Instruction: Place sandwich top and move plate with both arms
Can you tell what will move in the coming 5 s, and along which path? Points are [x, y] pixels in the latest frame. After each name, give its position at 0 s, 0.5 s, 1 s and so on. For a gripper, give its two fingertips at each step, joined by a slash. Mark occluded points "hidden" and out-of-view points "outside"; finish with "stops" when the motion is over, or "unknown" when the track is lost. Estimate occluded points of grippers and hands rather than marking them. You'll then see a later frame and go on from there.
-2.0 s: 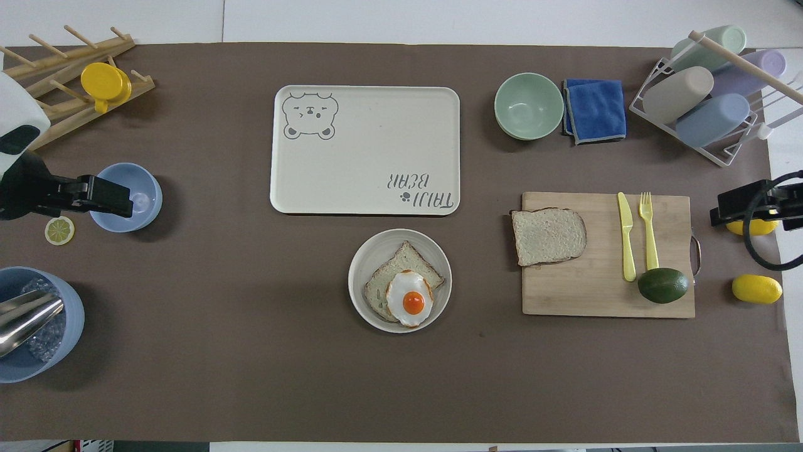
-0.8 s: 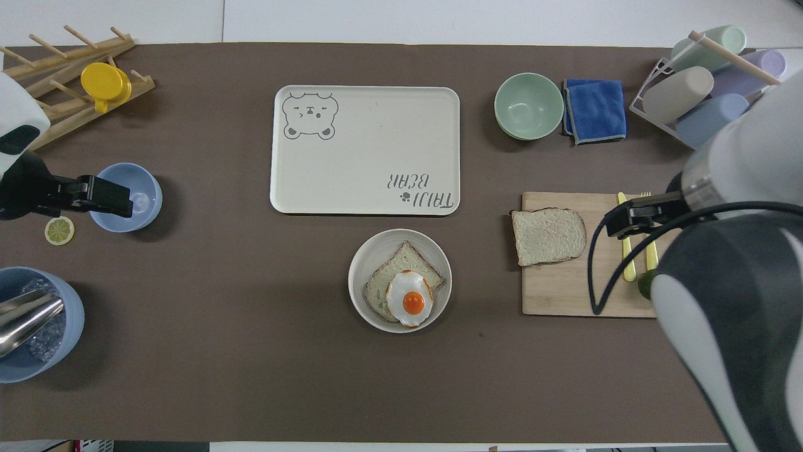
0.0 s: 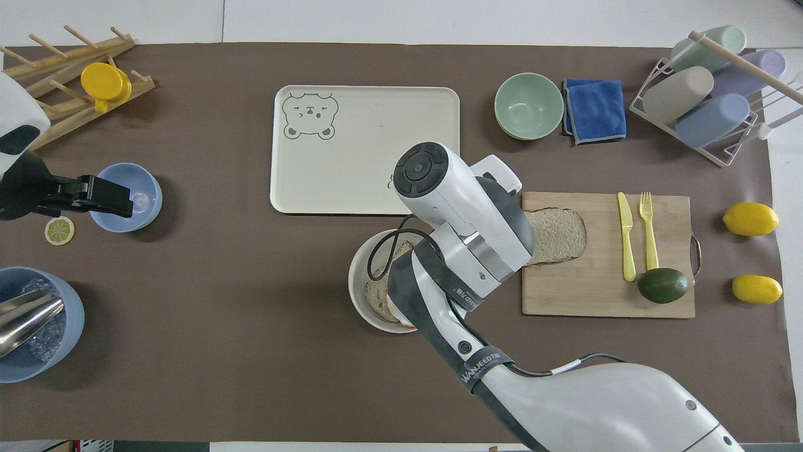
plain bread slice: [548, 236] [548, 236] [549, 236] [550, 235] [542, 234] [442, 271] [415, 279] [407, 275] stops
robot's left gripper: [125, 207]/[56, 208] [125, 207]/[56, 208] [125, 207]/[56, 208] [125, 207]/[56, 208] [125, 208]/[56, 208] [123, 207]/[54, 208] [116, 207]/[47, 209] [108, 206]/[40, 209] [109, 207]/[40, 210] [150, 220]/[86, 222] [280, 250]/[226, 252]
robot's right gripper: [512, 238]/[465, 235] [534, 237]/[493, 235] [540, 242]/[501, 242] [542, 242]/[514, 243] [529, 240]/[522, 240] [439, 279]/[433, 280] [405, 290]/[400, 291] [392, 285]/[385, 285] [404, 269]/[356, 271] [546, 227]/[480, 222] [709, 222]/[638, 219]

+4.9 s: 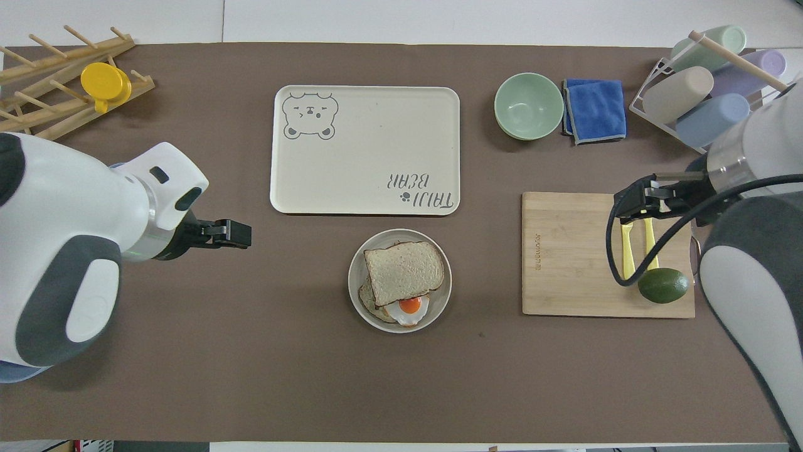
plain bread slice: [404, 271] [404, 271] [404, 271] [404, 271] [404, 271] [402, 266] [386, 235] [359, 172] [356, 126] [366, 120] [369, 126]
round white plate: [400, 280] [400, 280] [400, 280] [400, 280] [400, 280] [397, 276] [380, 247] [355, 186] [354, 140] [363, 133] [366, 139]
bread slice with fried egg: [403, 286] [403, 286] [403, 286] [403, 286] [403, 286] [399, 283] [381, 255] [354, 195] [352, 148] [362, 140] [365, 147]
robot's left gripper: [241, 239]/[184, 241] [352, 266]/[304, 266] [358, 277]/[319, 276] [361, 278]/[332, 280] [356, 280]/[339, 281] [352, 279]/[349, 280] [336, 251]/[334, 252] [297, 190]/[295, 191] [300, 142]/[298, 143] [314, 138]/[312, 139] [321, 146]/[311, 148]
robot's right gripper: [694, 217]/[624, 216] [727, 222]/[657, 216] [749, 214]/[679, 208] [762, 213]/[692, 208] [767, 213]/[697, 207] [775, 208]/[706, 207] [775, 197]/[706, 195] stops

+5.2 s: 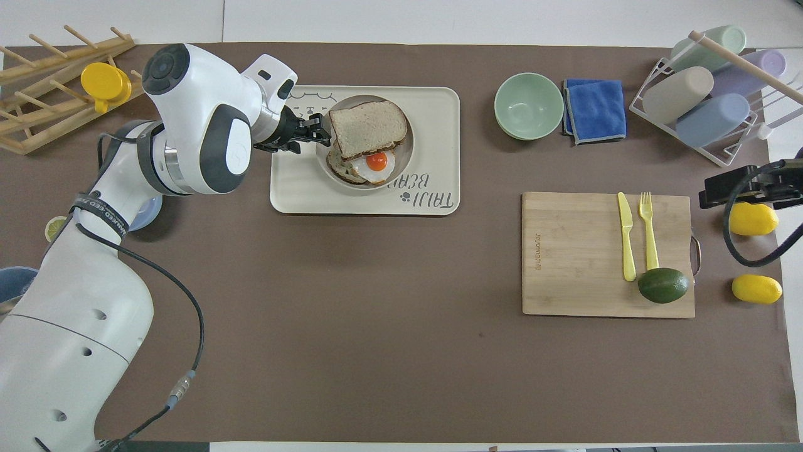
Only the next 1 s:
robot's left gripper: [325, 139]/[300, 146] [231, 118]/[181, 130] [128, 164]/[62, 177]

